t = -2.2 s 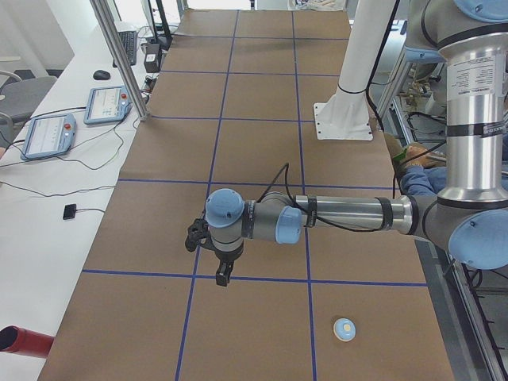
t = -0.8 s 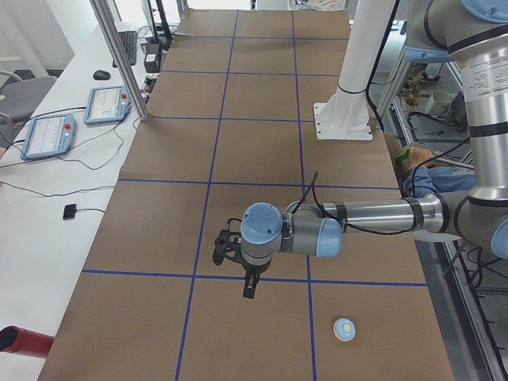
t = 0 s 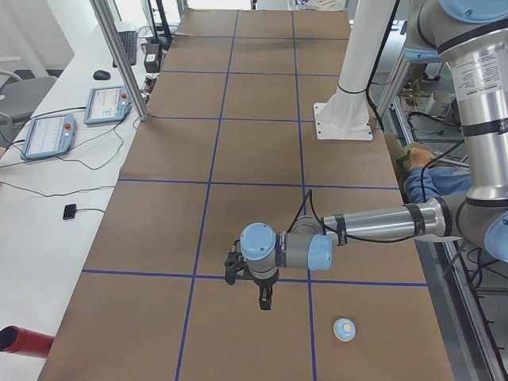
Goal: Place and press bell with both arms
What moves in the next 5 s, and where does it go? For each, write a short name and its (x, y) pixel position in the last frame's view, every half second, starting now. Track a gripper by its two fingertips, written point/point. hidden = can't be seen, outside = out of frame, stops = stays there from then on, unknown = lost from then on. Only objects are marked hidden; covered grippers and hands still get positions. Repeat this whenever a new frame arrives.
light blue bell: (344, 329) hidden hidden hidden hidden hidden hidden hidden hidden (322, 286) (291, 249)
robot's left gripper: (268, 304)/(270, 276) (318, 339)/(312, 309) (355, 345)/(344, 315) (352, 342)/(342, 312) (349, 342)/(341, 313) (351, 344)/(343, 315) (349, 344)/(342, 315) (349, 345)/(341, 316) (345, 338)/(340, 317) (328, 306)/(325, 286) (292, 259)/(290, 241)

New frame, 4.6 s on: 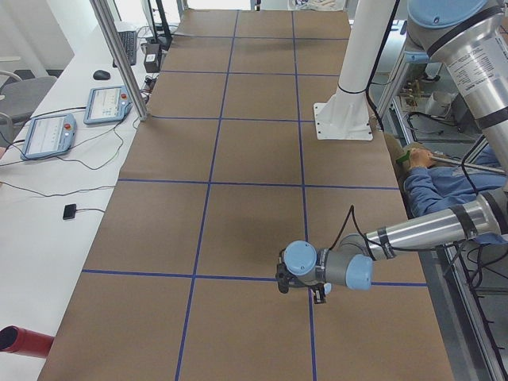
light blue bell: (322, 286) (282, 239) (256, 188) (248, 153) (246, 125) (245, 113) (245, 115) (245, 116) (245, 117) hidden hidden
robot's left gripper: (322, 296)/(319, 276) (281, 248)/(280, 231) (252, 196)/(252, 182) (248, 143)/(248, 132) (244, 118)/(245, 108) (243, 120)/(244, 111) (243, 122)/(244, 113) (244, 122)/(245, 113) (237, 117)/(238, 104) (237, 132)/(237, 117) (240, 157)/(242, 139)
robot's right gripper: (261, 10)/(260, 5) (261, 10)/(259, 5) (260, 11)/(259, 6) (260, 13)/(258, 7) (261, 14)/(259, 9) (261, 15)/(259, 10) (261, 15)/(259, 10) (261, 15)/(259, 10) (252, 17)/(250, 12) (235, 40)/(236, 32) (240, 82)/(243, 74)

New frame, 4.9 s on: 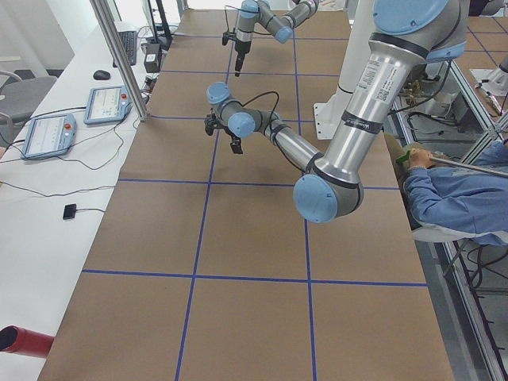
robot's left gripper: (241, 152)/(242, 135) (239, 164)/(241, 146) (241, 167)/(242, 149) (241, 167)/(243, 149) (241, 167)/(243, 149) (241, 167)/(243, 149) (241, 167)/(243, 148) (242, 168)/(244, 149) (241, 176)/(244, 156) (239, 213)/(246, 192) (235, 247)/(243, 222)
robot's right gripper: (238, 74)/(241, 66) (242, 99)/(245, 93) (246, 105)/(246, 105) (247, 110)/(247, 110) (248, 112)/(248, 112) (248, 115)/(248, 115) (246, 105)/(246, 105) (246, 78)/(246, 78) (245, 50)/(245, 50) (249, 24)/(249, 22) (257, 12)/(256, 4)

